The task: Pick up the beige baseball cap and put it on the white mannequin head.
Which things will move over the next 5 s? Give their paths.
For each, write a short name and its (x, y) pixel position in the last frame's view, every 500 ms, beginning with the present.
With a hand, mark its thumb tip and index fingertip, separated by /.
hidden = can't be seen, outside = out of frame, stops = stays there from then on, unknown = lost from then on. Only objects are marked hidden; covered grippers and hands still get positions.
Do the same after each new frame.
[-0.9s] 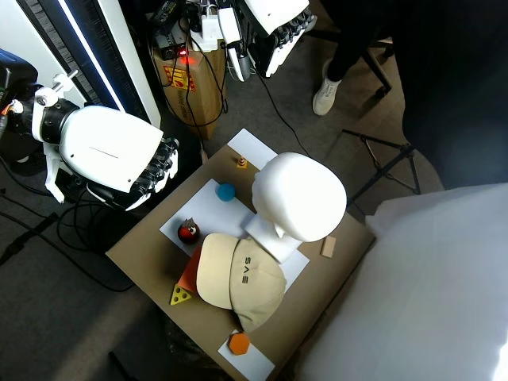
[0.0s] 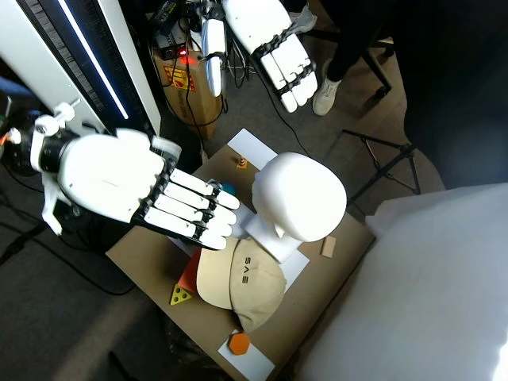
beige baseball cap: (241, 279) (241, 279) (241, 279) (241, 279) (241, 279) (241, 279) (241, 279) (233, 279) (259, 286) (308, 250) (357, 214)
left robot hand: (178, 151)/(238, 204) (173, 201)/(237, 219) (194, 239)/(233, 251) (203, 251)/(238, 259) (213, 255)/(247, 265) (218, 255)/(252, 263) (222, 255)/(255, 260) (222, 257)/(239, 256) (266, 268)/(291, 272) (290, 220)/(317, 213) (314, 172)/(344, 155)
right robot hand: (216, 95)/(291, 110) (220, 113)/(288, 126) (221, 127)/(283, 140) (233, 124)/(295, 132) (237, 121)/(299, 126) (239, 119)/(301, 124) (240, 117)/(302, 123) (240, 117)/(302, 123) (242, 117)/(304, 121) (243, 110)/(305, 116) (244, 103)/(305, 110)

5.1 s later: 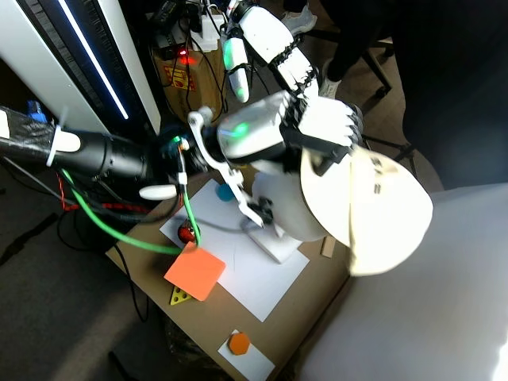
beige baseball cap: (367, 207) (331, 183) (307, 182) (298, 181) (289, 180) (287, 189) (287, 193) (286, 193) (283, 193) (282, 197) (282, 197)
left robot hand: (319, 162)/(349, 143) (274, 156)/(302, 129) (245, 154)/(269, 136) (236, 154)/(262, 137) (228, 155)/(255, 138) (232, 161)/(257, 149) (235, 164)/(259, 155) (235, 164)/(259, 156) (221, 164)/(254, 164) (206, 151)/(243, 143) (207, 161)/(238, 168)

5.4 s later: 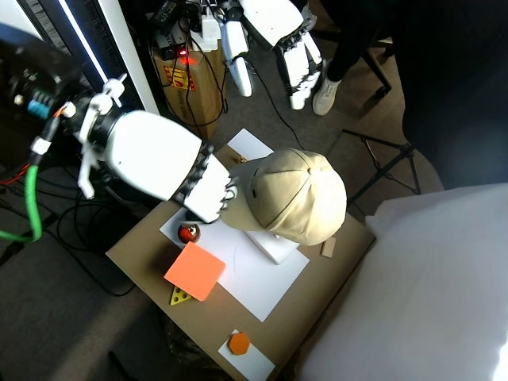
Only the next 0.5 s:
left robot hand: (208, 169)/(234, 188) (200, 162)/(220, 169)
right robot hand: (247, 96)/(297, 109) (247, 94)/(274, 90)

